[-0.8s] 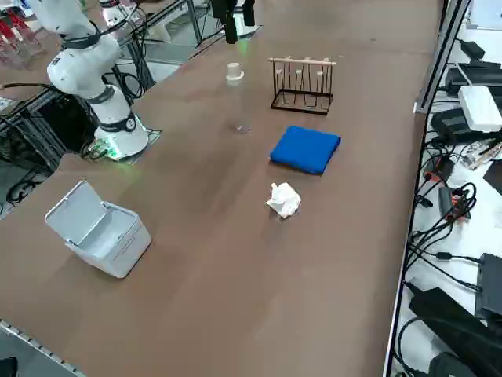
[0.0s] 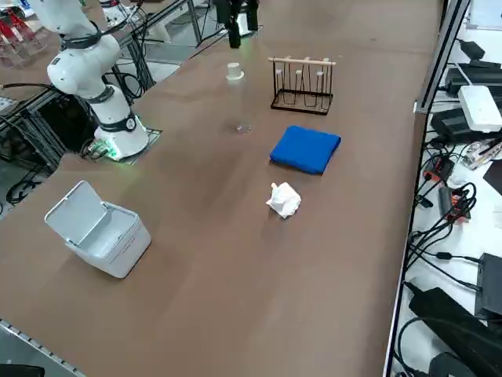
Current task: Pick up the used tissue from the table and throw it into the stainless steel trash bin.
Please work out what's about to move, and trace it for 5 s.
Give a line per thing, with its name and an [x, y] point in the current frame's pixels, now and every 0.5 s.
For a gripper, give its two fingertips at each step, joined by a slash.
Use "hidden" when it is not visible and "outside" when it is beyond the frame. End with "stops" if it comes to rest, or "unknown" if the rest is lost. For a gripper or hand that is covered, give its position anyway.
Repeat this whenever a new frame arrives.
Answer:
crumpled white tissue: [284, 200] [284, 200] [284, 200] [284, 200] [284, 201] [283, 202] [283, 201] [282, 201] [257, 193] [210, 180] [154, 205]
gripper: [236, 48]/[254, 32] [269, 97]/[284, 80] [294, 146]/[305, 130] [294, 180]/[304, 162] [286, 194]/[297, 176] [285, 200]/[296, 182] [283, 206]/[292, 190] [286, 203]/[290, 198] [270, 185]/[274, 181] [213, 180]/[218, 175] [151, 201]/[156, 195]

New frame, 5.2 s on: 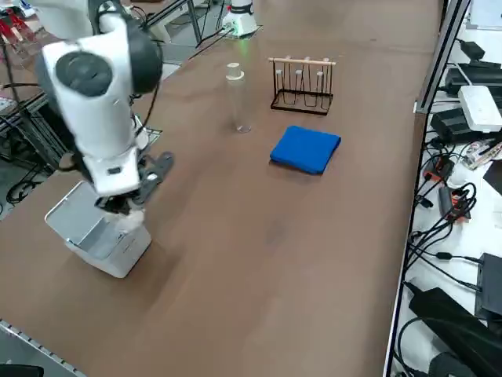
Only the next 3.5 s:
crumpled white tissue: [125, 218] [108, 223] [111, 232] stops
gripper: [127, 210]/[132, 203] [105, 215]/[111, 207] [90, 225]/[107, 198] [101, 214]/[118, 181] [174, 156]/[182, 126] [244, 91]/[252, 70] [266, 65]/[275, 45] [257, 53]/[266, 34]

